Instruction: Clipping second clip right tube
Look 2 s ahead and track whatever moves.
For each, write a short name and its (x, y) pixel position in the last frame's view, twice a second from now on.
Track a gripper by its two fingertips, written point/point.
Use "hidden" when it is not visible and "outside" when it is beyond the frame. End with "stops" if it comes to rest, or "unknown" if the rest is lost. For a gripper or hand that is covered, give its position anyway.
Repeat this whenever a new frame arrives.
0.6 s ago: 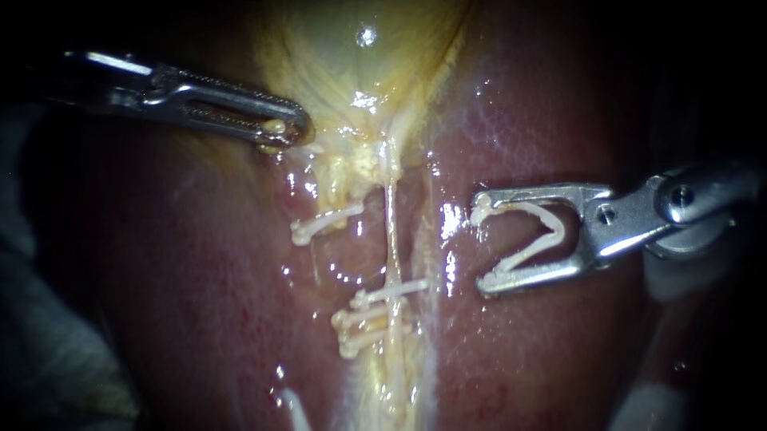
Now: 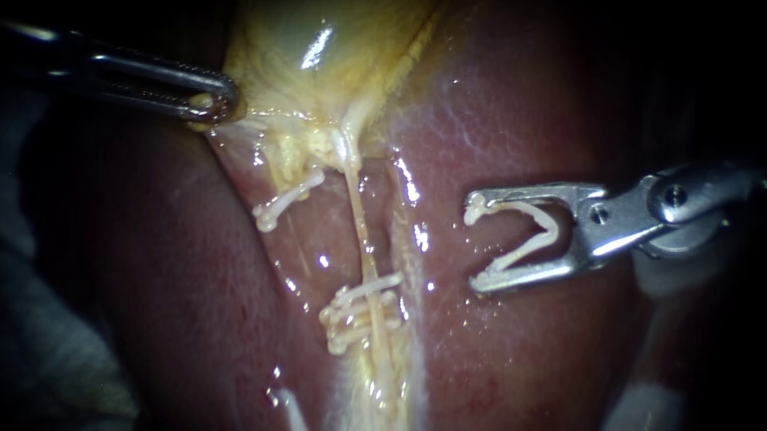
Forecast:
white surgical clip: (511, 237) (454, 243) (409, 249) (364, 277) (359, 292)
left gripper: (235, 89)/(225, 113) (249, 96)/(239, 118) (253, 98)/(243, 120) stops
right gripper: (469, 199)/(471, 285) (415, 213)/(413, 282) (376, 224)/(368, 280) (327, 254)/(327, 309) (319, 272)/(321, 325)

